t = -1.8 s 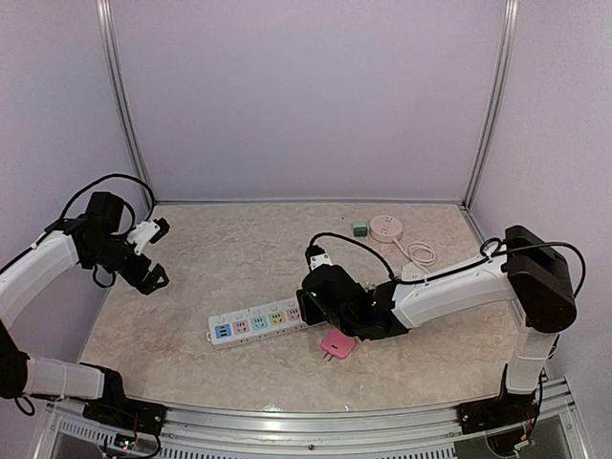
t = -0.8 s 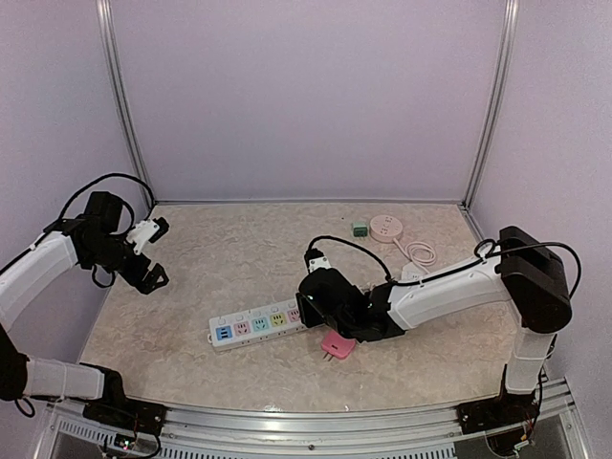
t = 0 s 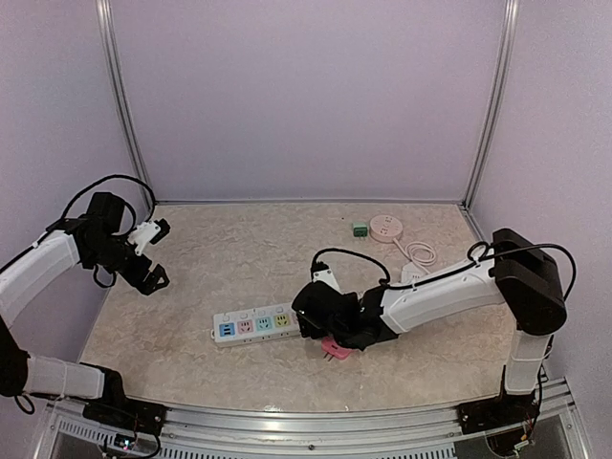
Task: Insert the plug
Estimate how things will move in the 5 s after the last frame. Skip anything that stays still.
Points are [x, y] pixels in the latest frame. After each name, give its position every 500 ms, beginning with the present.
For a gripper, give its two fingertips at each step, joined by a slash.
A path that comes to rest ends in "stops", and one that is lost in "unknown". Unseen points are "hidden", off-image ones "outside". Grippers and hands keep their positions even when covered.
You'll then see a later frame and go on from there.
small green plug: [360, 229] hidden [360, 229] [360, 229] [360, 229] hidden hidden [221, 173] hidden hidden hidden
robot's left gripper: [143, 261]/[167, 283] [141, 255]/[165, 278] [141, 260]/[164, 283] [143, 265]/[166, 288] [144, 270]/[167, 293] [144, 270]/[166, 293] [138, 257]/[160, 279] [114, 164]/[139, 187] [156, 157]/[169, 177] [179, 182]/[181, 186] [172, 182]/[176, 188]
robot's right gripper: [304, 313]/[339, 305] [290, 266]/[334, 248] [359, 213]/[393, 210] [368, 244]/[388, 241] [346, 227]/[365, 222] [351, 230]/[366, 227] [349, 226]/[361, 222] [241, 170]/[258, 155] [169, 190]/[186, 169] [171, 193]/[187, 172] [163, 209]/[198, 154]

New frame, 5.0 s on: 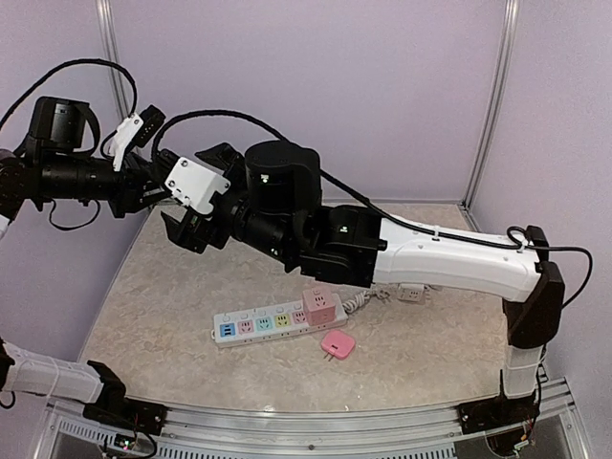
small green plug: hidden [181, 251] [200, 270] [227, 311] [240, 322] [243, 317] [244, 317] stops
robot's left gripper: [170, 182]/[175, 188] [170, 230]/[173, 240] [197, 264]/[198, 274] [225, 300]/[226, 309] [237, 318]/[238, 326] [242, 309]/[242, 317] [240, 309]/[240, 317] [242, 316]/[242, 324] [242, 318]/[243, 326] [232, 310]/[234, 345] [216, 248]/[220, 291]
robot's right gripper: [165, 214]/[199, 158] [247, 219]/[265, 177] [298, 260]/[322, 232] [326, 276]/[351, 252] [324, 287]/[350, 266] [323, 288]/[349, 267] [324, 287]/[350, 266] [324, 287]/[350, 266] [327, 283]/[356, 264] [356, 255]/[394, 243] [397, 251]/[436, 242]

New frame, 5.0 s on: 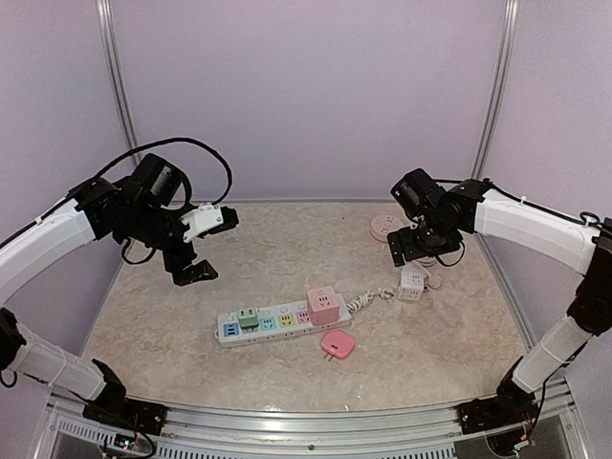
white power strip: [284, 321] [284, 321] [284, 321] [280, 323] [258, 330] [227, 339] stops
pink cube socket: [323, 305] [323, 305] [323, 305] [319, 307] [296, 317] [261, 330] stops
small green plug: [248, 318] [248, 318] [248, 318] [243, 320] [220, 325] [187, 332] stops
white cube socket: [411, 285] [411, 285] [411, 285] [411, 285] [411, 285] [411, 285] [412, 286] [405, 287] [370, 284] [365, 281] hidden
robot's left gripper: [206, 237]/[216, 278] [149, 249]/[175, 273] [149, 263]/[176, 286] [140, 260]/[168, 281] [132, 260]/[161, 277] [138, 253]/[165, 270] [141, 256]/[167, 272] stops
robot's right gripper: [397, 254]/[436, 245] [390, 267]/[425, 261] [378, 280]/[412, 275] [352, 279]/[368, 276] [310, 317]/[321, 314] [343, 268]/[366, 266] [391, 278]/[424, 273] [402, 287]/[423, 283] [356, 283]/[377, 278] [346, 279]/[381, 267] [332, 328]/[361, 304]

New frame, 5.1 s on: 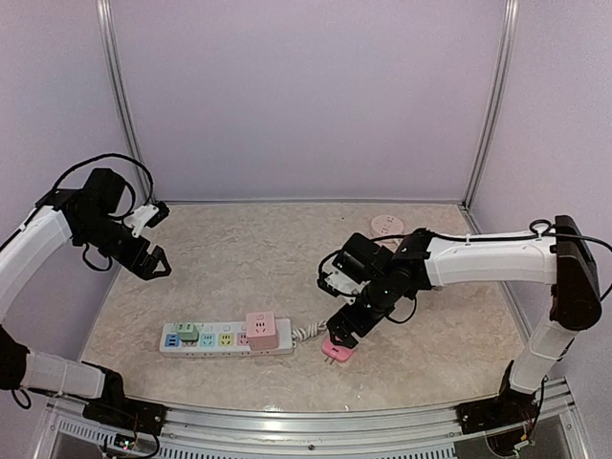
flat pink plug adapter: [338, 347] [338, 346] [328, 322] [311, 283] [294, 244] [269, 192] [254, 192] [239, 192] [217, 214] [221, 251] [245, 278]
robot's left gripper: [144, 256]/[169, 272] [144, 258]/[168, 275] [144, 258]/[168, 275] [145, 258]/[169, 275] [152, 189]/[164, 226] [200, 172]/[210, 201] [227, 184]/[232, 194] [230, 197]/[232, 199] [195, 187]/[197, 193] [224, 256]/[225, 260] [238, 279]/[239, 284]
robot's right gripper: [333, 341]/[360, 316] [332, 365]/[353, 338] [339, 364]/[351, 345] [342, 356]/[352, 338] [301, 274]/[313, 249] [271, 210]/[286, 179] [249, 224]/[259, 191] [245, 217]/[255, 184] [265, 245]/[282, 197] [262, 272]/[274, 238] [260, 299]/[263, 286]

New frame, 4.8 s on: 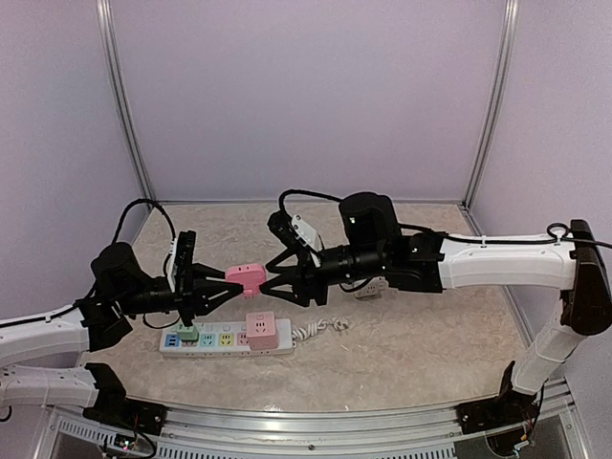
flat pink plug adapter: [246, 278] [242, 277] [242, 291] [246, 293] [250, 294] [251, 297] [253, 303] [255, 309] [255, 309] [255, 308] [257, 298]
robot's left gripper: [240, 280]/[240, 285] [236, 279]/[237, 285] [237, 294]/[238, 299] [238, 294]/[239, 300] [236, 291]/[240, 310] [242, 293]/[246, 309] [247, 304]/[248, 308] [248, 313]/[250, 317] [248, 313]/[249, 317] [248, 313]/[249, 318] [251, 298]/[252, 303]
robot's right gripper: [261, 289]/[267, 269] [258, 302]/[259, 288] [255, 301]/[256, 284] [254, 298]/[254, 294] [263, 299]/[263, 295] [262, 300]/[263, 295] [265, 305]/[265, 301] [266, 315]/[266, 311] [266, 315]/[266, 311] [266, 316]/[266, 312] [264, 317]/[267, 299]

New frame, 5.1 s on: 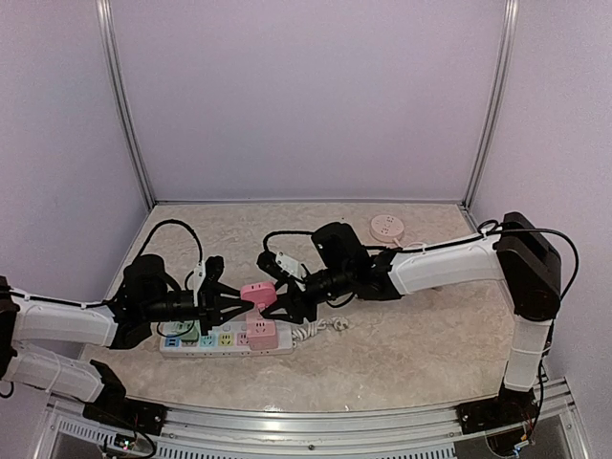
flat pink plug adapter: [258, 295] [257, 299] [256, 306] [256, 307] [255, 308] [256, 309] [256, 309] [256, 311] [256, 313] [260, 325] [260, 326]
robot's left gripper: [250, 298]/[251, 303] [248, 301]/[249, 306] [248, 308]/[249, 313] [248, 310]/[249, 315] [248, 313]/[248, 318] [248, 312]/[249, 318] [249, 311]/[250, 316] [250, 312]/[250, 317] [249, 317]/[250, 322] [252, 327]/[252, 333] [255, 327]/[256, 333]
robot's right gripper: [264, 314]/[267, 298] [270, 323]/[272, 306] [271, 314]/[271, 309] [268, 311]/[268, 306] [267, 315]/[267, 311] [267, 315]/[267, 310] [268, 313]/[268, 308] [269, 314]/[269, 310] [268, 319]/[268, 315] [268, 343]/[271, 314] [270, 336]/[271, 322]

